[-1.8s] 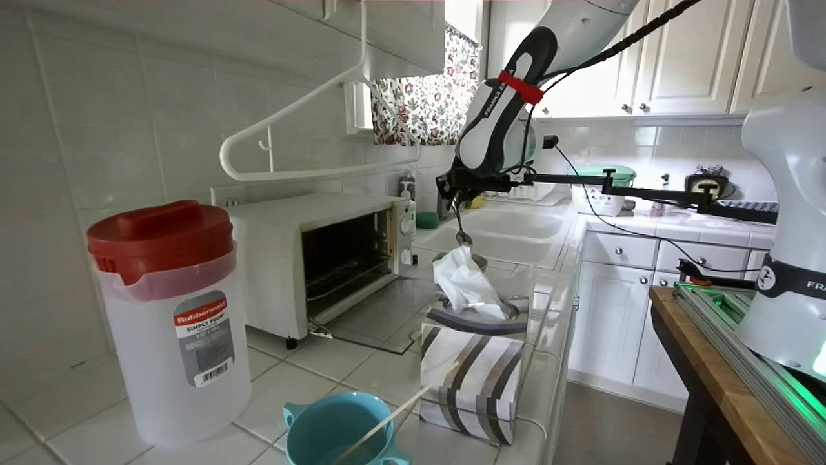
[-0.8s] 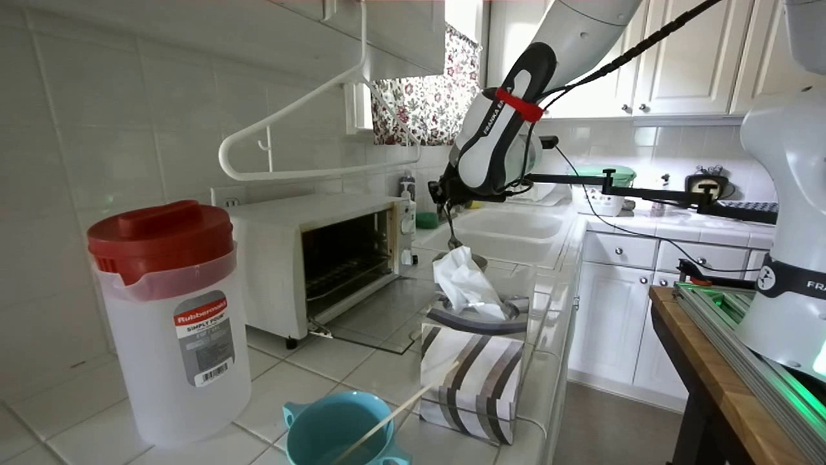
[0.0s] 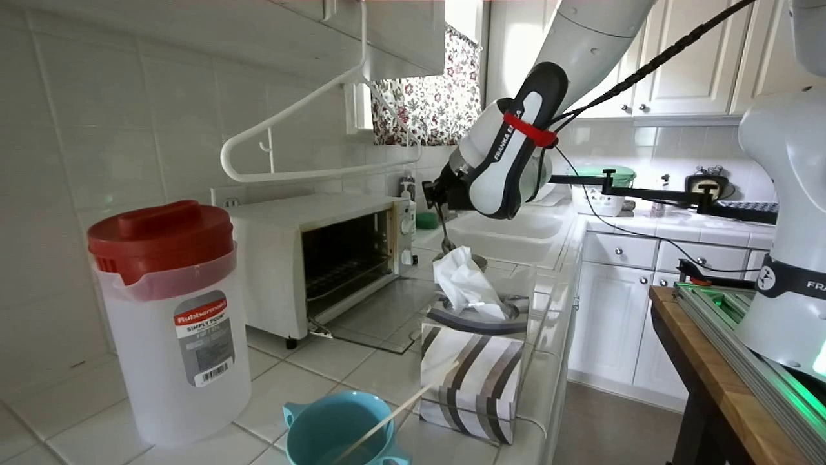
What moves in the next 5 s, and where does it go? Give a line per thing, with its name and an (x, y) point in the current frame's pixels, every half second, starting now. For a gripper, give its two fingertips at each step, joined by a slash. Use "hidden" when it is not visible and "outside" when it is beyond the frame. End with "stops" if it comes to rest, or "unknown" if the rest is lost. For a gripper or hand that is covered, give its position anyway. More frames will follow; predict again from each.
gripper: (434, 204)/(428, 204) (432, 204)/(426, 205) (431, 198)/(426, 199) (428, 195)/(422, 196) (428, 197)/(422, 198) (432, 198)/(426, 199) (431, 194)/(425, 195) (430, 191)/(424, 193) (428, 186)/(422, 188) (429, 183)/(423, 184) (440, 180)/(434, 180)

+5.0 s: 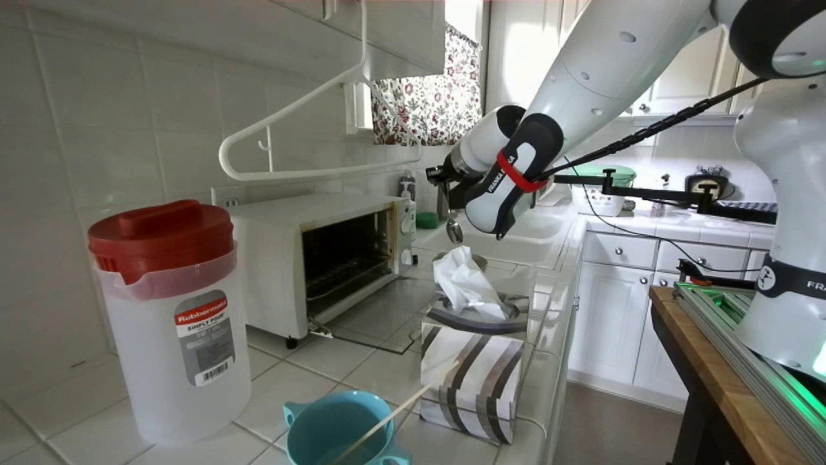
metal spoon: (452, 217) (455, 209) (454, 216) (459, 222) (468, 223) (478, 222) (472, 227) (464, 235) (456, 243) (452, 247) (452, 249)
gripper: (440, 180)/(434, 180) (449, 170)/(443, 170) (448, 186)/(442, 186) (452, 198)/(445, 197) (464, 199)/(458, 200) (480, 202)/(474, 201) (469, 211)/(464, 210) (468, 218)/(463, 217) (460, 223)/(454, 222) (455, 230)/(449, 229) (456, 232)/(450, 232)

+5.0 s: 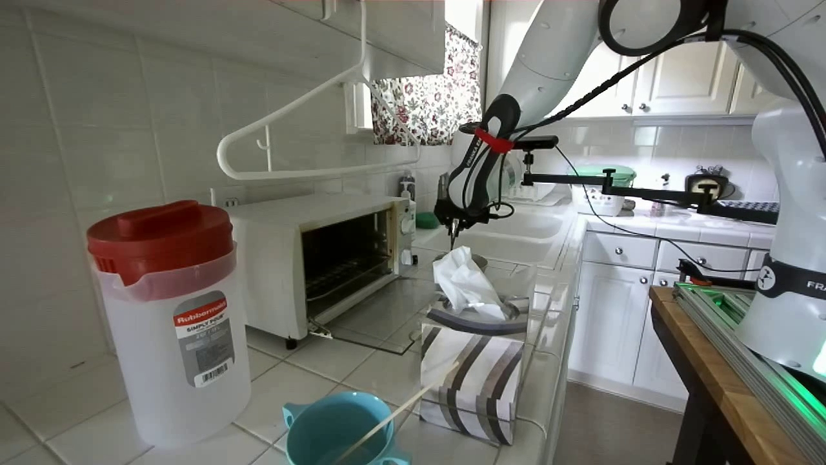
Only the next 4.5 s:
gripper: (456, 232)/(450, 232) (459, 236)/(453, 236) (463, 238)/(453, 237) (472, 237)/(446, 235) (471, 215)/(443, 213) (477, 187)/(447, 188) (484, 180)/(456, 181) (492, 175)/(471, 178) (483, 177)/(466, 180) (478, 179)/(462, 182)

